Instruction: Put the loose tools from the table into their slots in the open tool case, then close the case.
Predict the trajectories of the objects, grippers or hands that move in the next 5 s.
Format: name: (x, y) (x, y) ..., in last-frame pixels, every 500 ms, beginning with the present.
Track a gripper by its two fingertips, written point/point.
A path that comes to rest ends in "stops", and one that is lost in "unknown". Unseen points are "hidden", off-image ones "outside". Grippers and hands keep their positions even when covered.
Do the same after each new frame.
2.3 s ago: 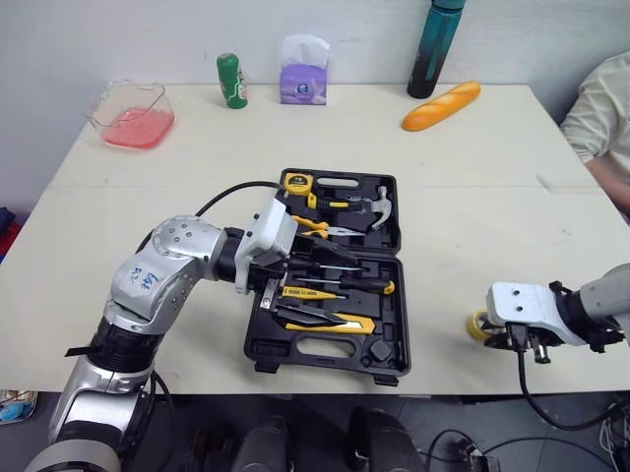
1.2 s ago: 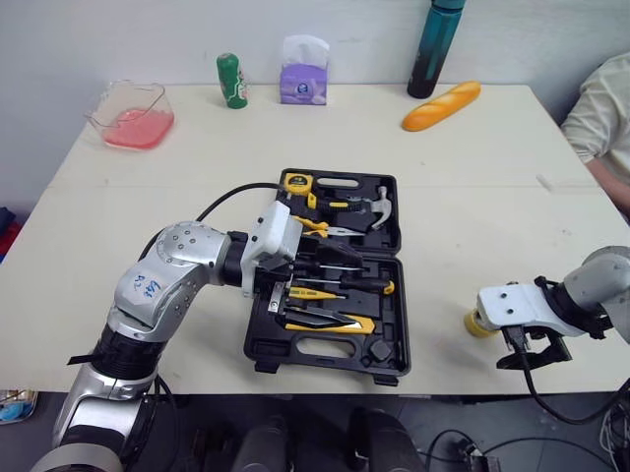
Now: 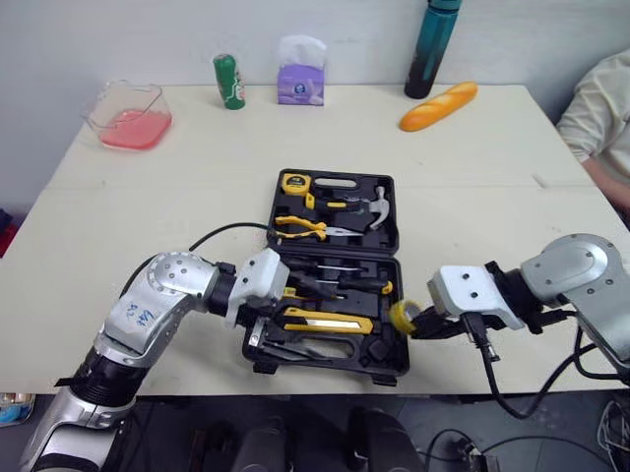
yellow tape roll: (406, 317) (388, 337) (384, 342) (383, 347) (381, 349) (382, 351) (383, 352) (383, 352) (383, 352) (386, 354) (394, 360)
left gripper: (338, 296)/(334, 361) (338, 312)/(326, 373) (341, 310)/(328, 370) (341, 303)/(332, 363) (340, 303)/(327, 362) (341, 302)/(324, 360) (342, 295)/(325, 351) (333, 280)/(315, 330) (291, 256)/(278, 283) (255, 244)/(255, 248) (274, 254)/(274, 258)
right gripper: (409, 321)/(411, 335) (391, 340)/(392, 357) (385, 340)/(390, 368) (378, 330)/(396, 387) (366, 340)/(372, 364) (362, 350)/(362, 355) (363, 352)/(363, 357) (368, 340)/(368, 345) (401, 297)/(400, 302) (430, 262)/(430, 266) (411, 264)/(411, 268)

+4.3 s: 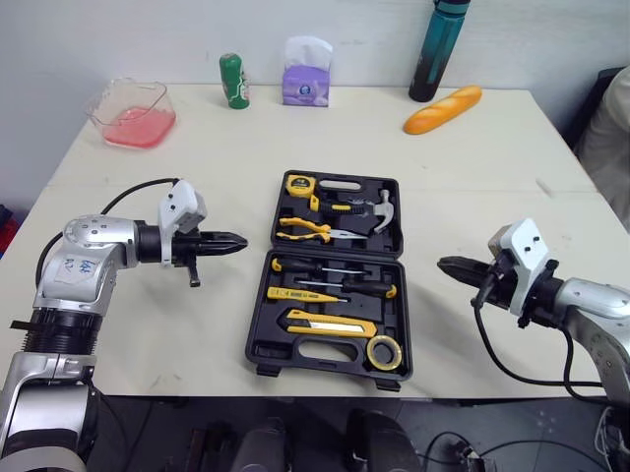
yellow tape roll: (383, 352) (391, 357) (398, 363) (401, 368) (400, 368) (400, 368) (399, 368) (399, 353) (401, 328) (398, 314) hidden
black plastic tool case: (331, 276) (337, 282) (343, 287) (346, 290) (346, 290) (344, 290) (342, 289) (346, 271) (352, 242) (353, 249) (349, 276)
left gripper: (247, 240)/(247, 244) (266, 250)/(266, 254) (283, 259)/(283, 263) (279, 256)/(281, 261) (251, 240)/(258, 251) (268, 238)/(271, 248) (286, 237)/(285, 244) (290, 224)/(289, 231) (288, 206)/(289, 212) (271, 206)/(284, 223) (210, 237)/(233, 265)
right gripper: (438, 261)/(437, 265) (419, 263)/(418, 267) (405, 266)/(405, 270) (416, 268)/(415, 273) (444, 259)/(439, 268) (426, 250)/(423, 258) (409, 242)/(408, 249) (406, 228)/(406, 235) (413, 212)/(410, 218) (433, 212)/(412, 229) (462, 275)/(440, 305)

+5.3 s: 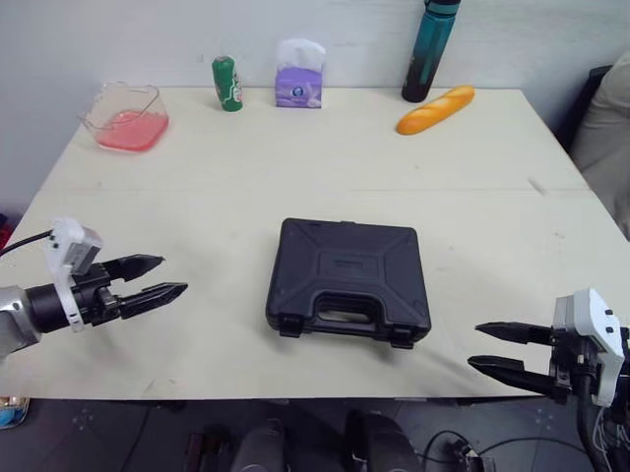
black plastic tool case: (348, 280) (348, 280) (358, 287) (367, 295) (377, 302) (377, 302) (375, 304) stops
left gripper: (164, 259)/(188, 285) (227, 217)/(234, 224) (248, 234)/(253, 240) (269, 250)/(272, 255) (290, 266)/(291, 270) (401, 263)/(400, 267) (437, 288)/(435, 291) (435, 290)/(432, 294) (410, 299)/(407, 303) (367, 327)/(363, 332) (353, 350)/(350, 354)
right gripper: (474, 327)/(468, 361) (431, 362)/(431, 368) (446, 348)/(446, 353) (461, 334)/(460, 338) (475, 320)/(474, 324) (472, 318)/(470, 323) (462, 315)/(461, 319) (457, 313)/(455, 317) (441, 340)/(439, 344) (407, 385)/(407, 391) (380, 385)/(380, 390)

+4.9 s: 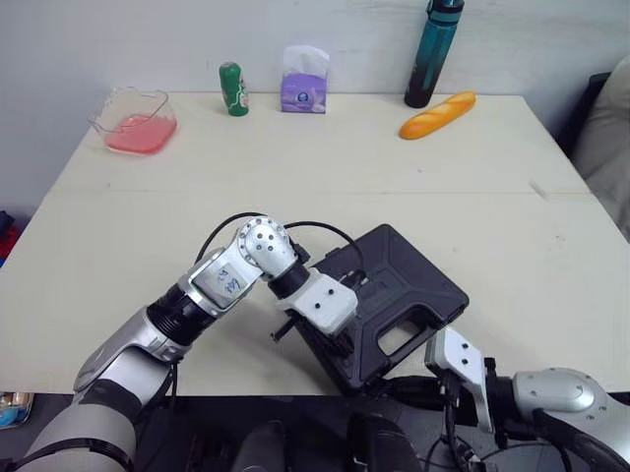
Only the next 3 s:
left gripper: (353, 351)/(349, 355) (354, 349)/(350, 353) (354, 347)/(350, 351) (352, 343)/(348, 347) (340, 315)/(335, 329) (285, 261)/(282, 299) (219, 253)/(219, 300)
right gripper: (380, 384)/(380, 389) (380, 385)/(380, 390) (380, 385)/(380, 391) (367, 370)/(367, 375) (406, 340)/(402, 356) (516, 296)/(501, 340) (585, 278)/(567, 328)

